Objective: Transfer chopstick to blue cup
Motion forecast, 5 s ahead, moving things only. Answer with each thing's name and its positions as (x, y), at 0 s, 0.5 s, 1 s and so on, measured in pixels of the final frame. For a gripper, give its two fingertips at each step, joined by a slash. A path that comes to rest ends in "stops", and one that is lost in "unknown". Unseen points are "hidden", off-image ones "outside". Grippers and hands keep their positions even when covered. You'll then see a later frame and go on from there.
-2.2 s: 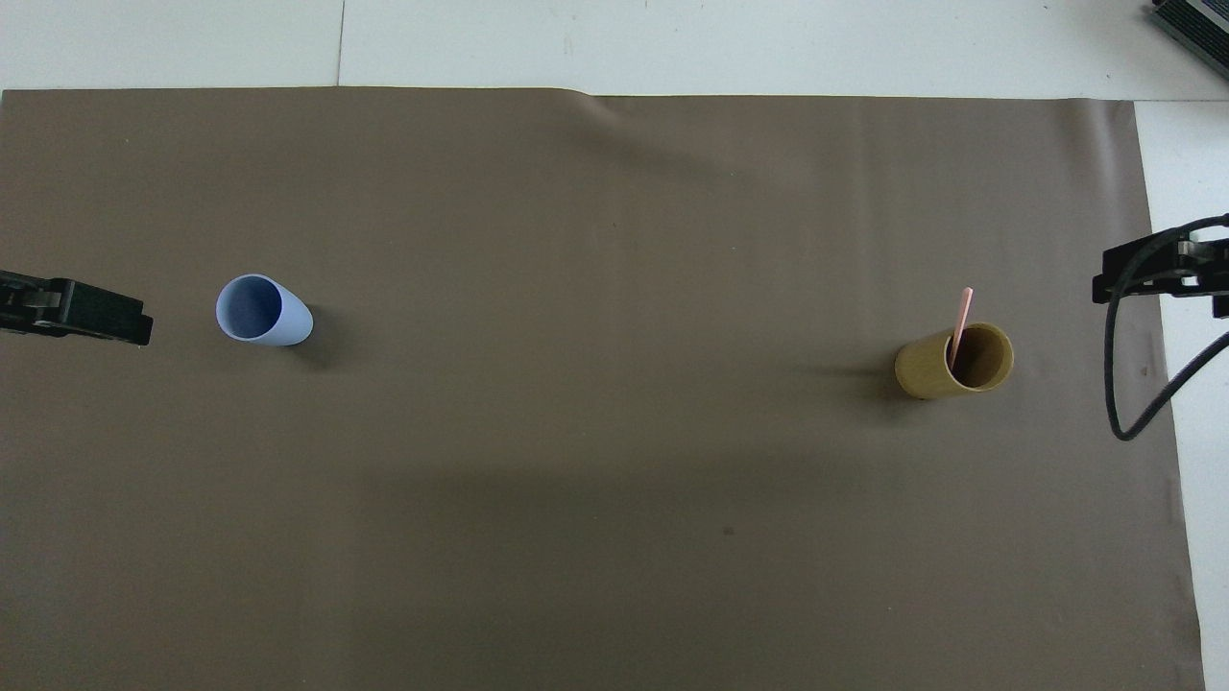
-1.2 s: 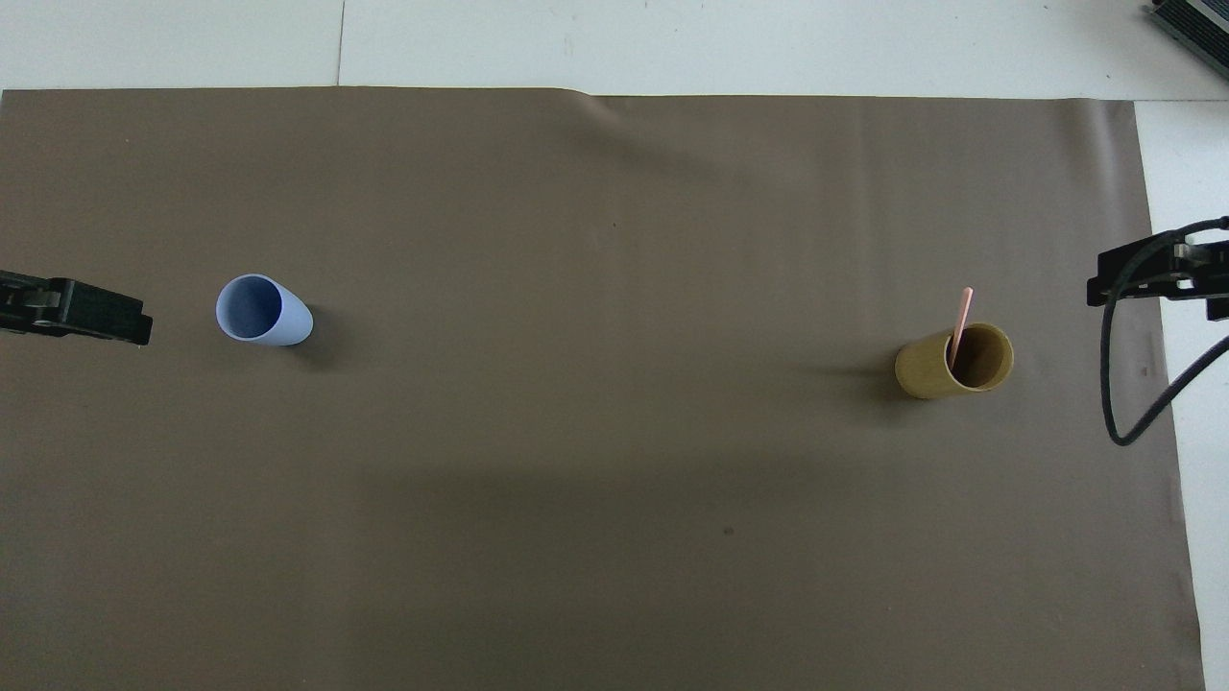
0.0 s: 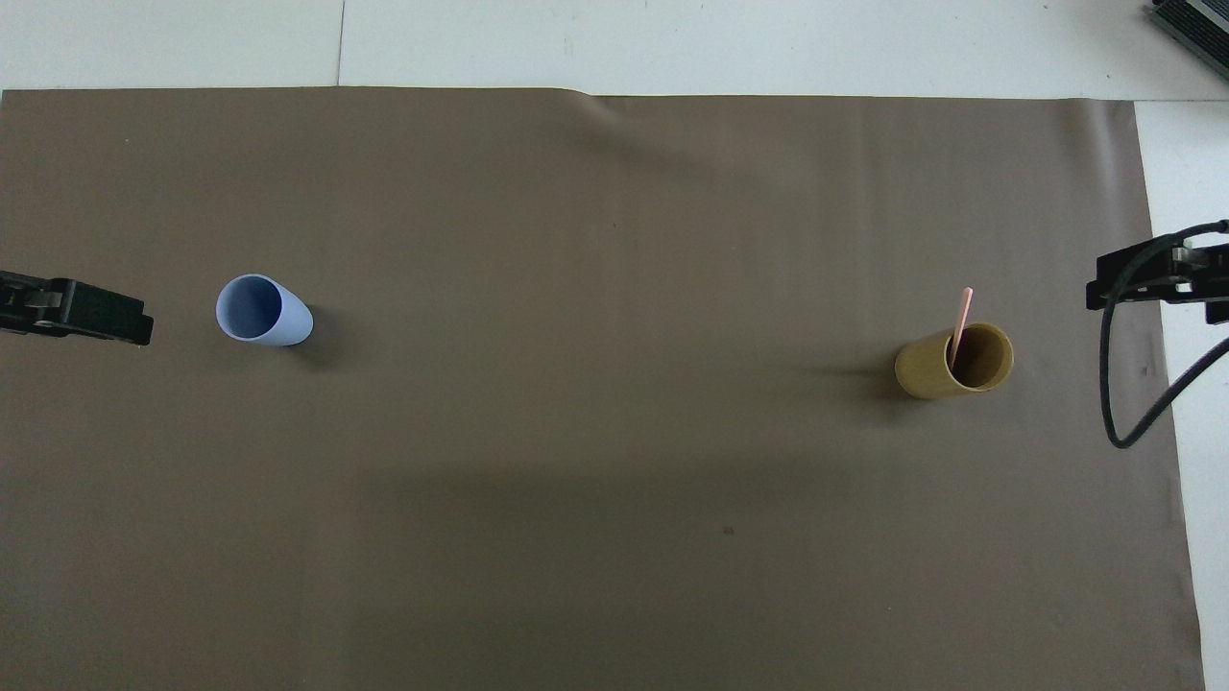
blue cup: (263, 311) (263, 311) (263, 311) (263, 311) (263, 311) (263, 311) (263, 311) (262, 311) (379, 328) (540, 356) (617, 403)
robot's left gripper: (135, 326)/(18, 317) (143, 307)/(31, 300) (181, 290)/(86, 289) (221, 287)/(138, 288) (228, 299)/(154, 297) (252, 310)/(182, 309) (239, 313)/(218, 313) (232, 309)/(228, 309) (352, 315)/(348, 315) (520, 363)/(516, 363) (585, 402)/(581, 402)

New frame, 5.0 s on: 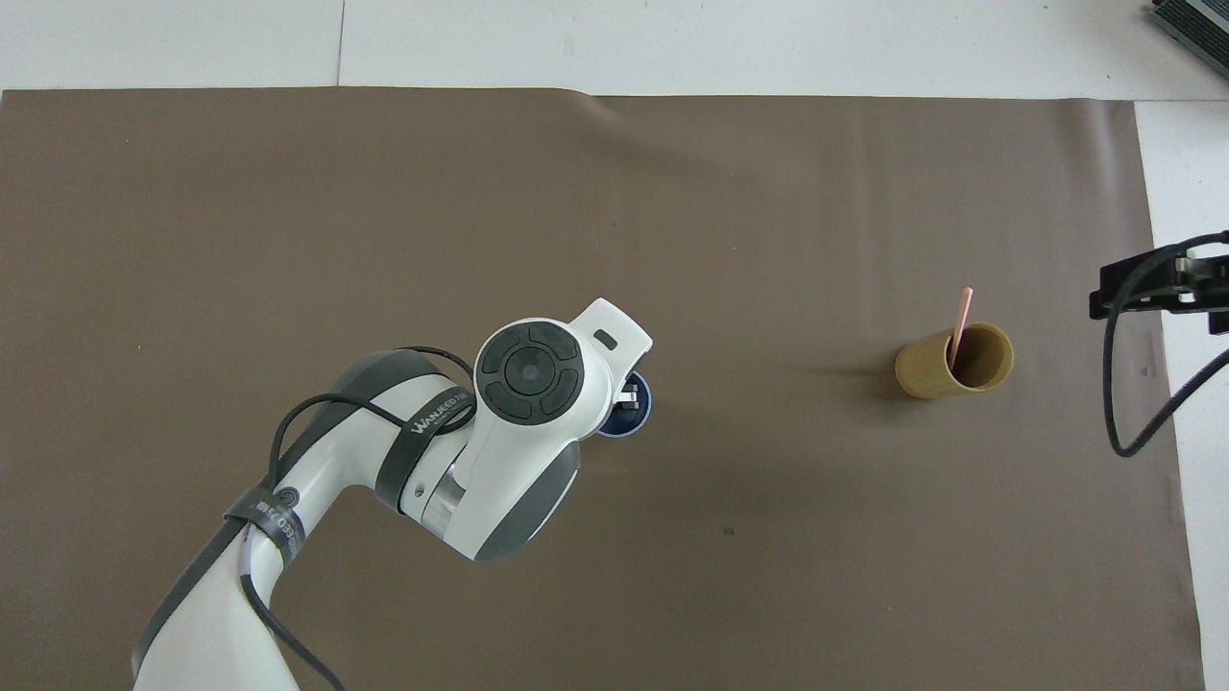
robot's left gripper: (584, 401)/(580, 402) (599, 398)/(586, 399) (616, 387)/(541, 394) (454, 353)/(366, 354) (300, 313)/(202, 310) (155, 306)/(42, 299) (118, 318)/outside stops
robot's right gripper: (1213, 317)/(1099, 304) (1211, 318)/(1098, 305) (1211, 319)/(1097, 306) (1208, 324)/(1095, 311) (1202, 329)/(1090, 315) (1188, 361)/(1077, 348) (1176, 365)/(1067, 350) (1176, 365)/(1067, 350) (1176, 365)/(1068, 350) (1170, 325)/(1065, 319) (1046, 260)/(971, 292)

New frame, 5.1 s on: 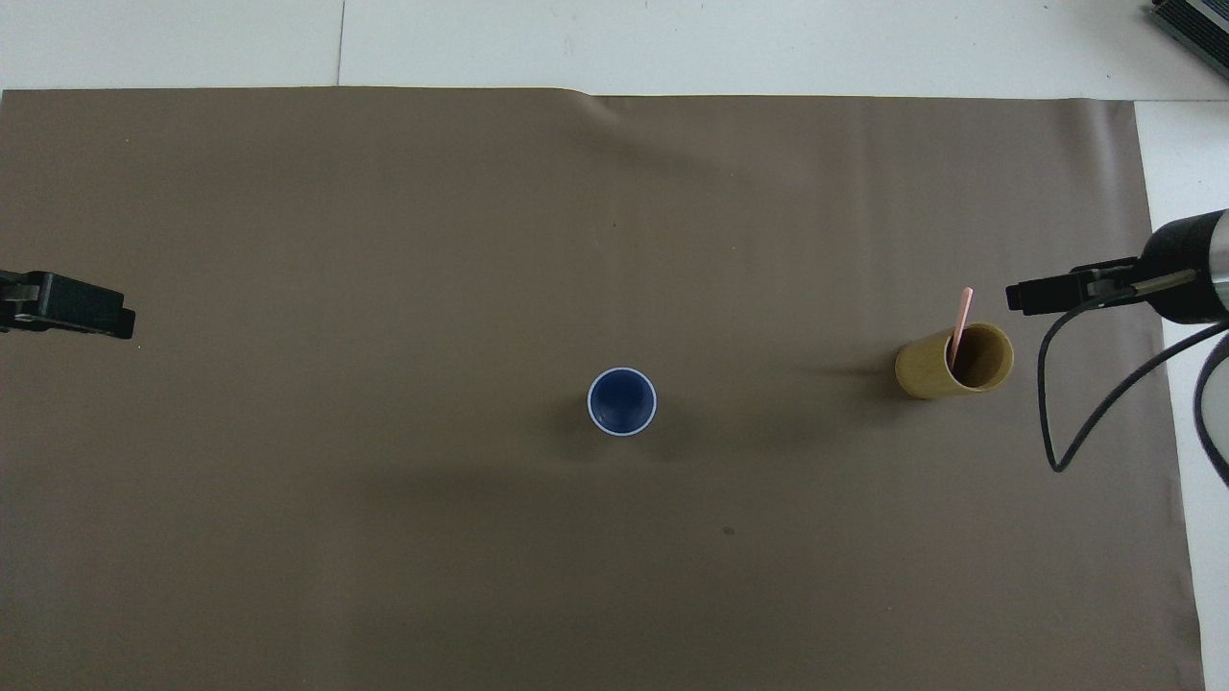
pink chopstick: (956, 338) (956, 338) (957, 337) (963, 333) (974, 327) (952, 326) (772, 335) (639, 342) (601, 344) (602, 351) (609, 361)
robot's right gripper: (1035, 259)/(963, 295) (987, 275)/(935, 329) (969, 284)/(941, 313) (956, 295)/(951, 299) (981, 279)/(975, 284) (979, 260)/(973, 266) (743, 282)/(735, 287) (595, 290)/(587, 294) (589, 284)/(581, 287) (595, 310)/(588, 313) (621, 305)/(570, 333)

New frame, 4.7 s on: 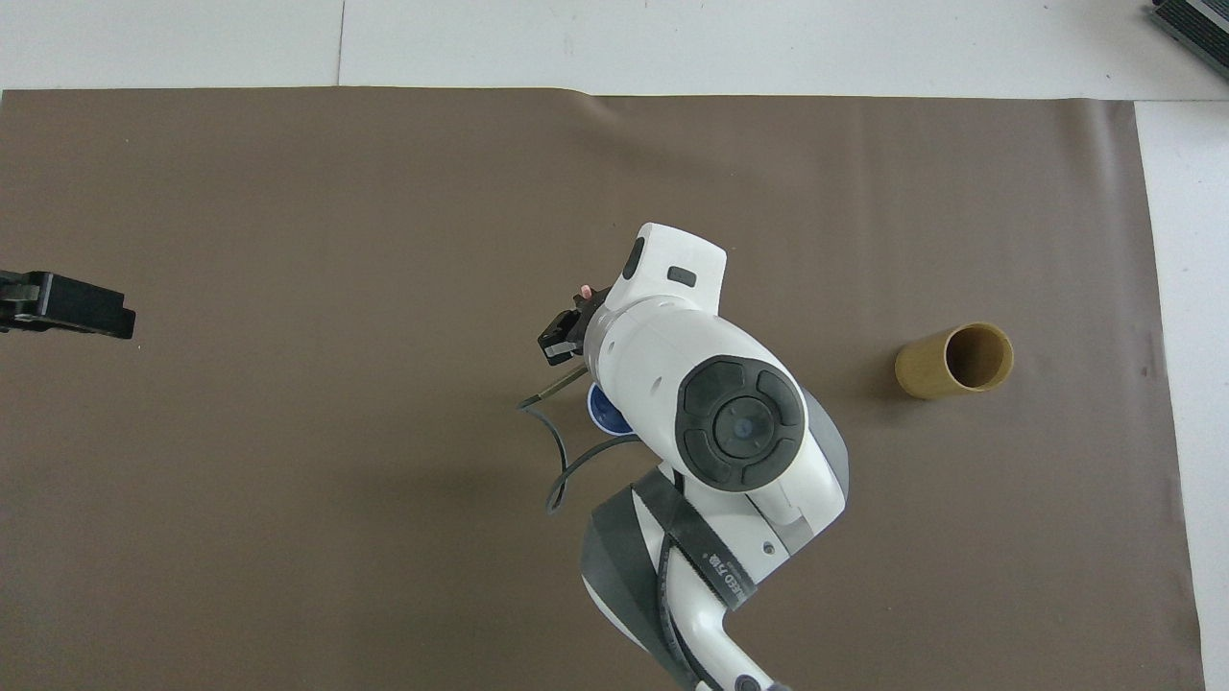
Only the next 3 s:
robot's right gripper: (600, 316)/(589, 322) (646, 294)/(574, 331) (789, 242)/(694, 260) (973, 241)/(863, 233) (1127, 279)/(1011, 247) (1188, 303)/(1075, 270) (1203, 326)/(1092, 306)

